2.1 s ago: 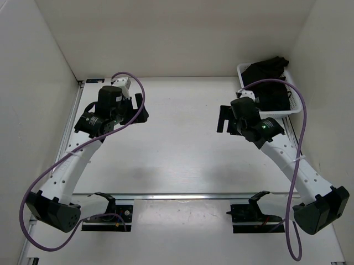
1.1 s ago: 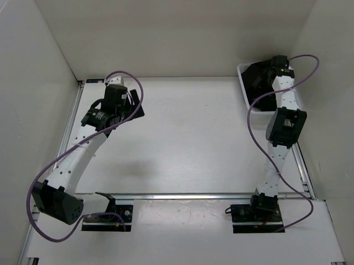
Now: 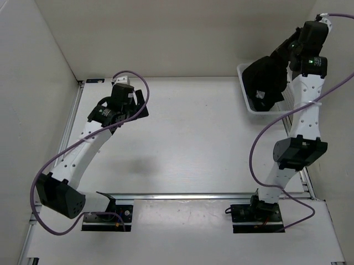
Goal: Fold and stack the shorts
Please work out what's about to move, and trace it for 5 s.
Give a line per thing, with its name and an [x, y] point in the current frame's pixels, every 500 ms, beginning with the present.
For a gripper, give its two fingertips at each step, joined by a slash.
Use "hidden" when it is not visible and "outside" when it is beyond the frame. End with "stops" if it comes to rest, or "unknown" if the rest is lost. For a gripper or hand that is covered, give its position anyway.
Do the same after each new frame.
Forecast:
black shorts: [268, 78] [248, 81] [199, 97] [155, 172] [155, 172] [154, 165] [145, 139] [135, 100] [180, 139] [180, 139] [178, 135]
robot's left gripper: [126, 115]/[145, 111] [123, 115]/[141, 109] [101, 115]/[119, 106] [106, 122]/[123, 115] [135, 161]/[152, 156] [144, 157]/[145, 157] [133, 94]/[133, 94] [159, 79]/[159, 79] [173, 120]/[189, 119] [146, 156]/[162, 151] [158, 155]/[158, 155]
robot's right gripper: [280, 47]/[280, 47] [264, 44]/[264, 44] [220, 39]/[220, 39] [194, 128]/[208, 127] [196, 144]/[212, 142] [185, 168]/[195, 166] [173, 100]/[173, 100] [208, 86]/[209, 86] [235, 129]/[242, 131] [219, 140]/[233, 145] [216, 128]/[216, 128]

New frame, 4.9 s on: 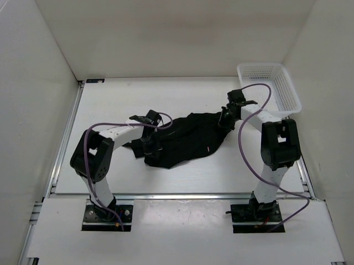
black shorts: [180, 139] [178, 117] [193, 115] [198, 127] [199, 130] [199, 129] [195, 120] [189, 114] [184, 124] [184, 124] [182, 115]
robot's left gripper: [158, 158]/[158, 158] [130, 71]/[130, 71] [128, 147]/[139, 140] [158, 130]/[162, 129] [182, 134]/[192, 134] [176, 126]/[176, 126] [173, 122]/[173, 122] [140, 85]/[140, 85] [137, 149]/[145, 146] [129, 168]/[142, 158] [142, 160]/[142, 160]
robot's right gripper: [216, 130]/[217, 130] [219, 84]/[219, 84] [225, 148]/[234, 151] [238, 144]/[240, 145] [237, 145]/[250, 152] [233, 147]/[246, 154] [229, 139]/[229, 139] [224, 87]/[224, 87] [231, 150]/[243, 158] [217, 149]/[226, 159] [219, 153]/[219, 153]

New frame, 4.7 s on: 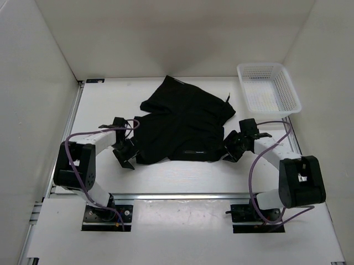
black shorts: [184, 124] [180, 108] [179, 111] [181, 126] [180, 124] [180, 97] [175, 103] [173, 130] [173, 138] stops
robot's left gripper: [134, 168]/[145, 159] [137, 135]/[137, 135] [129, 132]/[129, 132] [124, 165]/[135, 155] [130, 162]/[134, 159] [132, 100]/[132, 100] [121, 94]/[121, 94] [109, 151]/[117, 140] [142, 133]/[150, 130] [148, 108]/[157, 104] [155, 111]/[155, 111]
robot's right gripper: [216, 149]/[223, 158] [218, 126]/[218, 126] [222, 140]/[226, 141] [225, 157]/[234, 169] [219, 154]/[221, 158] [223, 94]/[223, 94] [224, 93]/[224, 93] [206, 159]/[215, 159] [219, 129]/[228, 133] [217, 114]/[227, 117] [217, 116]/[223, 118]

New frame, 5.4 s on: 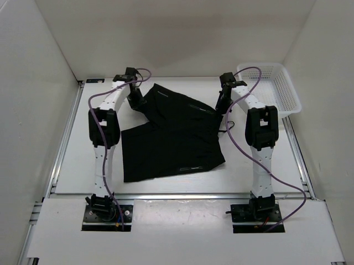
black shorts: [172, 138] [169, 131] [166, 131] [166, 131] [166, 131] [166, 131] [169, 131] [175, 129] [174, 119] [179, 110] [180, 110]
robot's left gripper: [143, 112]/[143, 112] [131, 122]/[135, 120] [121, 117]/[132, 110] [114, 132]/[124, 125] [120, 178]/[131, 167] [129, 175]/[129, 175] [126, 168]/[126, 168] [125, 135]/[125, 135] [131, 95]/[131, 95] [132, 94]/[141, 83] [130, 111]/[144, 103]
robot's right gripper: [219, 115]/[219, 115] [215, 97]/[219, 99] [213, 99]/[224, 103] [214, 127]/[225, 132] [207, 143]/[217, 149] [210, 145]/[211, 146] [217, 154]/[217, 154] [227, 153]/[227, 153] [226, 119]/[226, 119] [220, 94]/[228, 100] [222, 110]/[233, 118]

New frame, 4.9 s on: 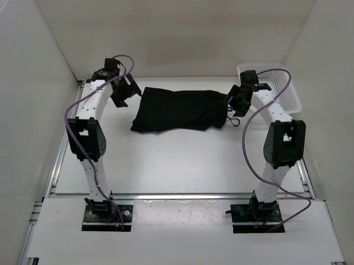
black shorts: [180, 110] [180, 110] [177, 108] [175, 119] [179, 135] [179, 135] [177, 134] [175, 133] [180, 131] [181, 129] [165, 131]
robot's left gripper: [128, 105]/[141, 96] [130, 132]/[143, 124] [133, 123]/[133, 123] [123, 132]/[123, 132] [115, 145]/[127, 135] [120, 145]/[134, 136] [122, 144]/[136, 136] [123, 145]/[136, 137] [120, 142]/[133, 134] [122, 135]/[136, 128] [121, 138]/[134, 130]
robot's right gripper: [223, 108]/[233, 115] [216, 120]/[225, 128] [216, 124]/[216, 124] [219, 133]/[219, 133] [223, 141]/[236, 145] [225, 134]/[237, 141] [220, 139]/[231, 147] [218, 140]/[218, 140] [230, 132]/[230, 132] [217, 111]/[217, 111] [189, 107]/[189, 107]

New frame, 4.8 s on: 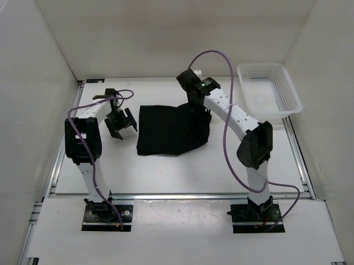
black shorts: [173, 129] [150, 134] [140, 136] [133, 138] [135, 139] [147, 141] [171, 145] [175, 146] [176, 146] [175, 144] [170, 136]
robot's left gripper: [123, 138]/[136, 131] [113, 138]/[125, 129] [95, 140]/[106, 129] [98, 139]/[110, 129] [99, 140]/[110, 129] [107, 138]/[120, 129] [127, 132]/[141, 126] [128, 151]/[140, 145] [130, 149]/[141, 143] [139, 145]/[149, 140] [139, 145]/[149, 140]
robot's right gripper: [199, 108]/[199, 108] [168, 109]/[168, 109] [141, 123]/[154, 114] [165, 124]/[179, 121] [160, 140]/[163, 140] [193, 142]/[193, 142] [197, 130]/[212, 130] [167, 135]/[179, 134] [180, 136]/[180, 136] [176, 123]/[176, 123] [161, 117]/[161, 117]

